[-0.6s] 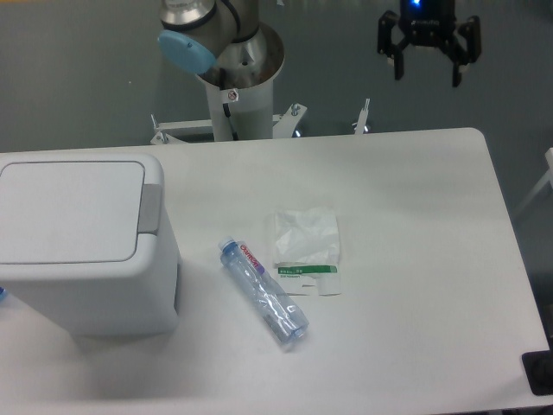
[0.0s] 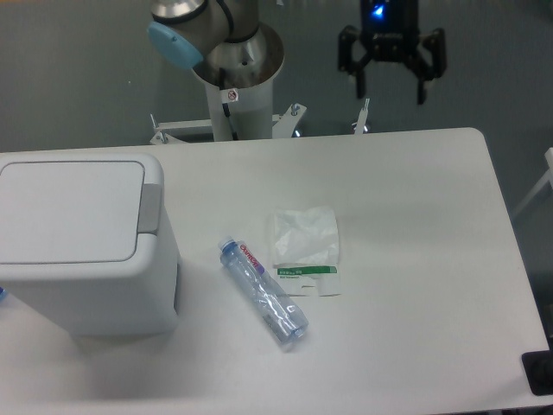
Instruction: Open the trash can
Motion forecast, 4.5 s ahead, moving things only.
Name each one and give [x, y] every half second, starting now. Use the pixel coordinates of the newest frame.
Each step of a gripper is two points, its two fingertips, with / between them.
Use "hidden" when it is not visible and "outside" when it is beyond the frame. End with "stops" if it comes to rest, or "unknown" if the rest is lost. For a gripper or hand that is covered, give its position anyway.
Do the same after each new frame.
white trash can lid: [70, 211] [70, 211] [70, 211] [70, 211] [70, 211] [70, 211] [70, 211] [57, 203] [9, 182] [9, 199]
gripper: [419, 101]/[363, 96] [347, 152]/[286, 152] [275, 187]/[213, 187] [247, 196]/[184, 191] [228, 212]/[165, 206] [221, 219]/[159, 212] [220, 219]/[157, 212] [221, 223]/[159, 216] [222, 221]/[159, 215] [276, 205]/[207, 202]

